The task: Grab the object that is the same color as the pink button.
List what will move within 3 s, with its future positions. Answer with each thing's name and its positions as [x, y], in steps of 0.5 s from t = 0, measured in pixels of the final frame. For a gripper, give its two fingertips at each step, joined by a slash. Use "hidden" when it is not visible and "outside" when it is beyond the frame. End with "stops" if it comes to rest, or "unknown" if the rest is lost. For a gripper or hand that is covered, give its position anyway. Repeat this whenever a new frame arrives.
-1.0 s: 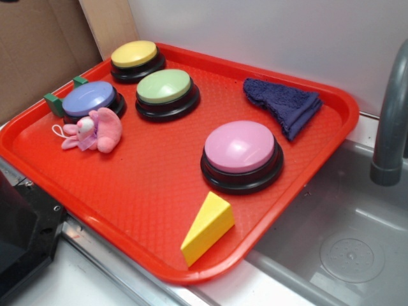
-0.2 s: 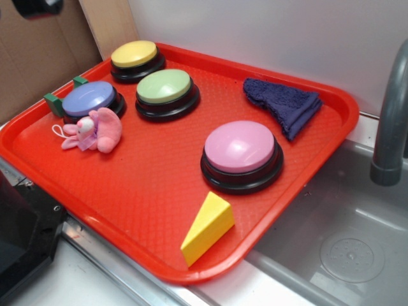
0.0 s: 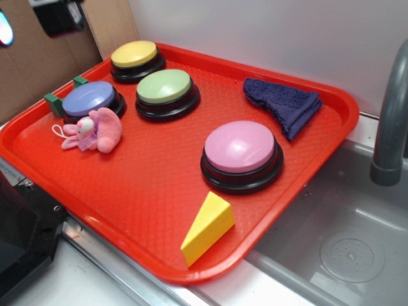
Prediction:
pink plush bunny: [93, 131] [93, 131] [93, 131] [94, 134] [93, 138] [91, 108] [88, 57]
robot's right gripper: [23, 60]/[78, 48] [63, 117]/[116, 96] [82, 143]/[124, 119] [89, 165]/[130, 141] [95, 167]/[125, 148] [96, 145]/[122, 137] [93, 80]/[118, 78]

